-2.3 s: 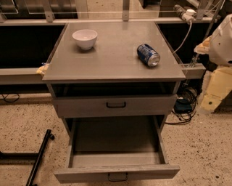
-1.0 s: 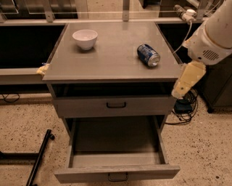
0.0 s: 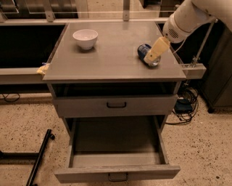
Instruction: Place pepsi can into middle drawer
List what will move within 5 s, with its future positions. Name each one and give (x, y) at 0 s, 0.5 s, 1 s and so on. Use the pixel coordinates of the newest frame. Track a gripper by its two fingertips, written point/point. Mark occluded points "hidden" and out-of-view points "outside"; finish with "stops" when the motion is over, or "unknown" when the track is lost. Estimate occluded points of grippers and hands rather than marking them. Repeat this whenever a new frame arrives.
blue pepsi can: (148, 55) (148, 55) (148, 55) (148, 55) (148, 55) (148, 55) (148, 54) (150, 53) (156, 51) (159, 51) (156, 59)
robot gripper with yellow fingers: (146, 61)/(150, 55) (146, 60)/(151, 53) (144, 60)/(148, 53) (137, 58)/(144, 51) (132, 58)/(142, 49) (131, 60)/(145, 48) (134, 61)/(146, 48) (139, 59)/(148, 46) (148, 55)/(155, 44) (153, 55)/(159, 44) (150, 63)/(156, 50)

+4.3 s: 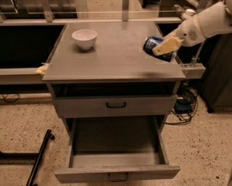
blue pepsi can: (159, 49) (157, 56) (157, 67) (160, 81) (162, 89) (160, 97) (151, 116) (144, 130) (144, 133) (138, 134) (135, 137)
robot gripper with yellow fingers: (154, 53)/(159, 42) (151, 60)/(157, 48) (152, 72)/(156, 57) (157, 88)/(157, 71) (159, 96)/(158, 78) (158, 104)/(156, 86) (150, 123)/(147, 107) (144, 136)/(141, 121) (144, 140)/(141, 125) (138, 141)/(135, 127) (135, 143)/(132, 129)

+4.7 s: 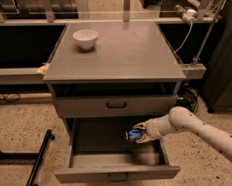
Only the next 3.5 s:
blue pepsi can: (136, 135) (134, 137) (133, 140) (132, 142) (131, 143) (131, 143) (134, 142) (137, 141)
robot gripper with yellow fingers: (136, 142)/(133, 128) (135, 144)/(131, 130) (134, 147)/(130, 133) (132, 148)/(129, 135) (132, 149)/(129, 136) (132, 149)/(129, 136) (136, 155)/(129, 131) (140, 161)/(129, 125)

